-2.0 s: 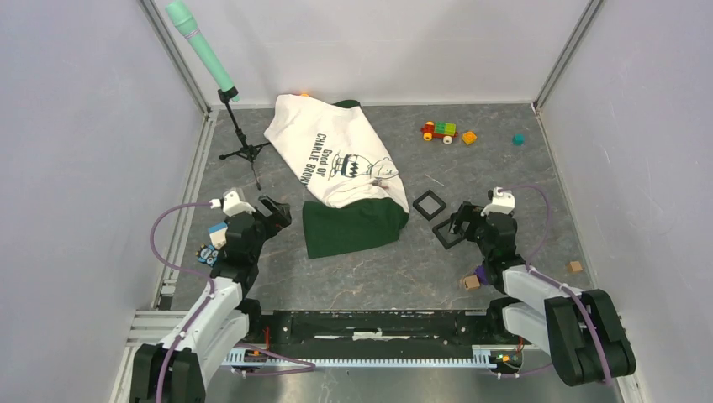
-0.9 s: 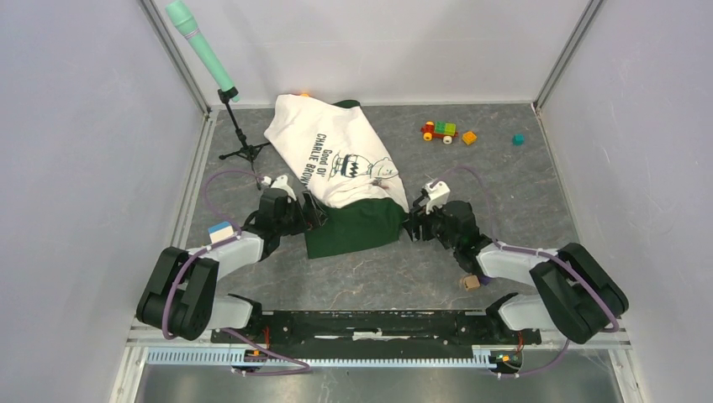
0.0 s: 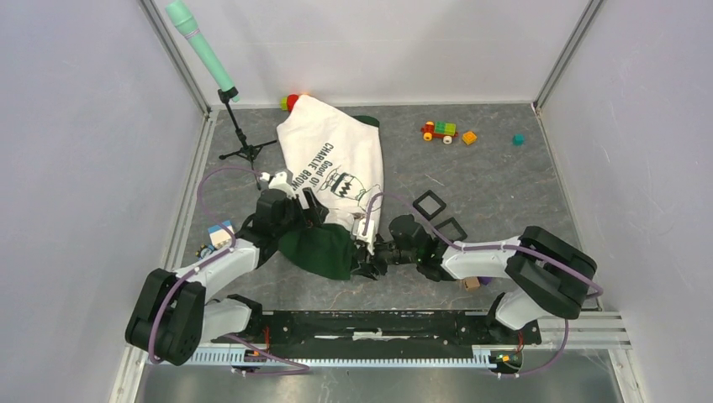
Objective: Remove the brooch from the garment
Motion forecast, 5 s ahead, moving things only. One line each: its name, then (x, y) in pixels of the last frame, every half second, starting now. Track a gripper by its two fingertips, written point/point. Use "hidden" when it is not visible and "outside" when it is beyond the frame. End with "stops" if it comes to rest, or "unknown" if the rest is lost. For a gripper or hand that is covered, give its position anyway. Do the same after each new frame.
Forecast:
white and green Charlie Brown shirt: (331, 187) (331, 187) (331, 187) (334, 193) (342, 212) (343, 216) stops
small round brooch: hidden (360, 220) (360, 220) (363, 223) (373, 233) (374, 234) (375, 234) (370, 230) (371, 234) (372, 235) hidden
robot's left gripper: (304, 214)/(327, 210) (306, 222)/(329, 219) (313, 220)/(313, 220) (307, 221)/(307, 221) (315, 263)/(332, 259) (331, 234)/(352, 237) (352, 241)/(370, 245) (361, 234)/(375, 241) (358, 233)/(373, 233) stops
robot's right gripper: (351, 270)/(354, 256) (376, 223)/(387, 215) (371, 205)/(380, 202) (395, 194)/(395, 194) (403, 200)/(413, 198) (393, 222)/(406, 215) (387, 233)/(387, 233) (382, 223)/(382, 223) (380, 228)/(380, 228) stops

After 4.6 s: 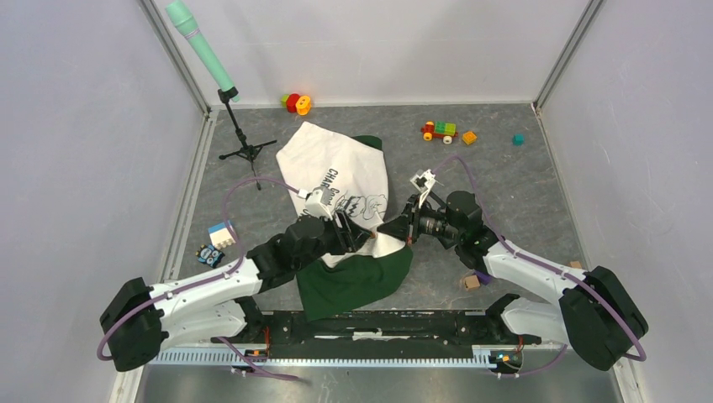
robot's left gripper: (356, 233)/(371, 232) (356, 232)/(371, 235) (361, 231)/(375, 235) (364, 229)/(376, 233) (353, 222)/(363, 226) (367, 231)/(373, 234) (379, 230)/(381, 230) (381, 231)/(383, 229) (362, 224)/(375, 226) (351, 236)/(359, 244) (357, 232)/(363, 241)
robot's right gripper: (378, 227)/(378, 227) (376, 226)/(376, 226) (375, 225)/(375, 225) (374, 225)/(374, 225) (377, 226)/(377, 226) (380, 234)/(387, 224) (384, 236)/(391, 221) (381, 236)/(383, 229) (382, 233)/(382, 233) (378, 231)/(378, 231) (374, 226)/(374, 226)

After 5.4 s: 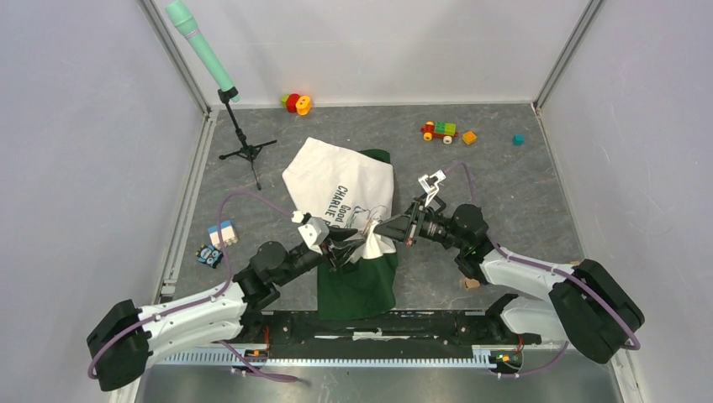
robot's left gripper: (358, 230)/(364, 239) (362, 225)/(369, 235) (366, 225)/(366, 225) (370, 225)/(370, 225) (371, 224)/(371, 224) (372, 222)/(372, 222) (372, 222)/(372, 222) (371, 224)/(371, 224) (370, 228)/(370, 228) (364, 222)/(364, 222) (364, 222)/(364, 222)
robot's right gripper: (372, 228)/(372, 228) (374, 231)/(374, 231) (374, 233)/(376, 230) (380, 232)/(390, 217) (381, 225)/(385, 218) (379, 222)/(381, 218) (379, 222)/(379, 221) (377, 223)/(378, 223) (375, 227)/(375, 226) (374, 230)/(379, 224) (377, 235)/(377, 235)

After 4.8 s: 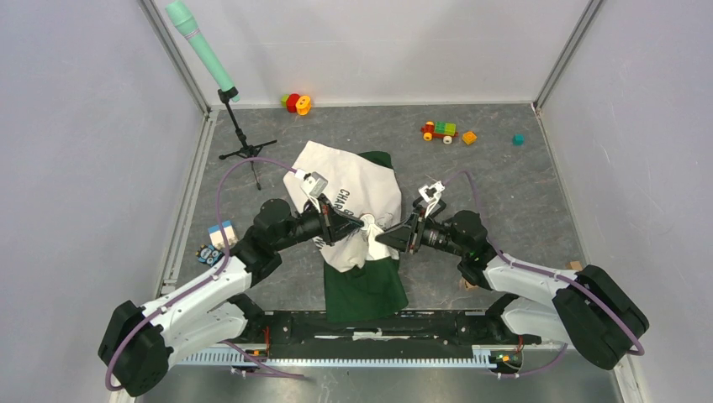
robot's left gripper: (363, 222)/(363, 222) (363, 224)/(363, 224) (340, 212)/(340, 212) (351, 222)/(351, 222) (356, 225)/(356, 225) (357, 226)/(357, 226) (357, 225)/(357, 225) (356, 225)/(356, 225) stops
robot's right gripper: (376, 237)/(379, 234) (367, 220)/(367, 220) (382, 222)/(384, 221) (377, 232)/(387, 220) (369, 234)/(374, 220) (363, 229)/(365, 221) (361, 226)/(362, 222) (360, 223)/(360, 222) (358, 222)/(359, 221) (359, 222)/(359, 221) (368, 223)/(375, 214)

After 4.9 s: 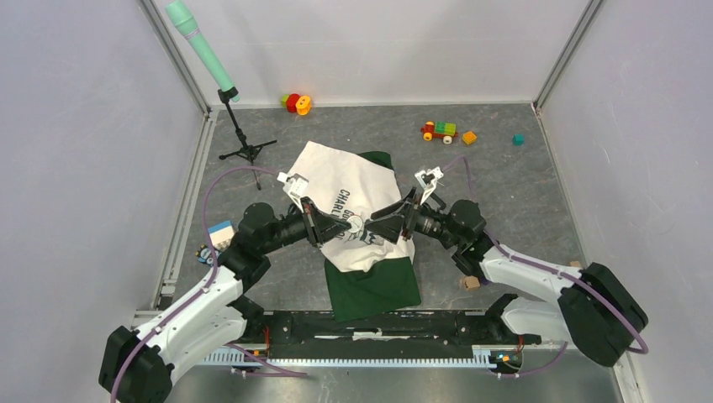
white and green Charlie Brown shirt: (356, 230) (356, 230) (355, 230) (342, 224) (324, 216) (315, 212) stops
small round brooch: (355, 223) hidden hidden hidden hidden (350, 217) (350, 218) (353, 222) (362, 227) (368, 233) hidden
black square display box: (429, 205) (429, 205) (429, 205) (429, 205) (428, 205) (423, 205) (417, 205) (408, 209) (392, 230) (384, 241) (382, 244)
robot's left gripper: (350, 224)/(350, 224) (380, 265)/(380, 265) (402, 256)/(402, 256) (335, 221)/(335, 221) (348, 218)/(348, 218) (347, 218)/(347, 218) (348, 220)/(348, 220) (349, 222)/(349, 222) (356, 227)/(356, 227) (367, 238)/(367, 238) (368, 237)/(368, 237)
robot's right gripper: (366, 223)/(372, 214) (406, 223)/(432, 215) (438, 220)/(470, 217) (425, 212)/(453, 205) (423, 200)/(449, 195) (409, 211)/(433, 203) (409, 210)/(430, 202) (404, 211)/(423, 204) (390, 230)/(403, 227) (386, 237)/(397, 237) (384, 239)/(393, 240)

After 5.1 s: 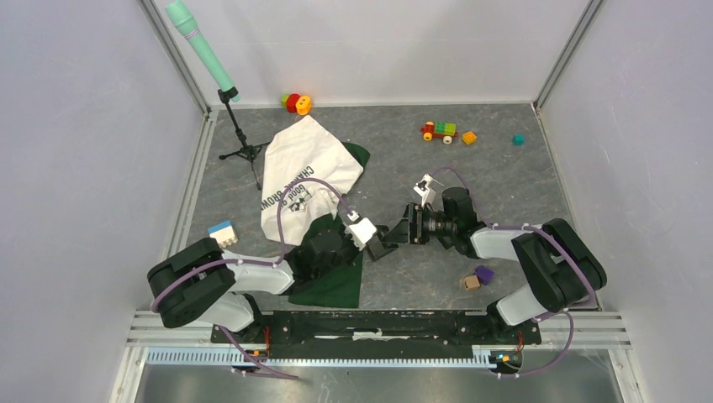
white and green Charlie Brown shirt: (315, 212) (315, 212) (315, 212) (315, 212) (315, 212) (315, 212) (315, 212) (336, 222) (341, 225) stops
small round brooch: hidden hidden hidden (386, 229) (413, 209) (431, 205) (433, 205) (433, 207) hidden hidden (429, 206)
black square display box: (381, 245) (379, 246) (381, 242) (389, 227) (414, 209) (431, 205) stops
robot's left gripper: (368, 237)/(368, 237) (372, 237)/(374, 238) (375, 238)/(381, 245) (369, 230)/(378, 240) (349, 217)/(366, 228) (321, 213)/(348, 218) (306, 231)/(328, 230) (375, 256)/(376, 256) (359, 236)/(370, 239) (344, 232)/(359, 233) (353, 228)/(366, 231)
robot's right gripper: (383, 239)/(392, 240) (381, 240)/(390, 241) (381, 240)/(390, 242) (391, 222)/(404, 224) (409, 208)/(428, 207) (425, 210)/(452, 207) (423, 200)/(450, 195) (415, 207)/(439, 201) (395, 220)/(412, 212) (383, 228)/(394, 222) (393, 237)/(394, 237)

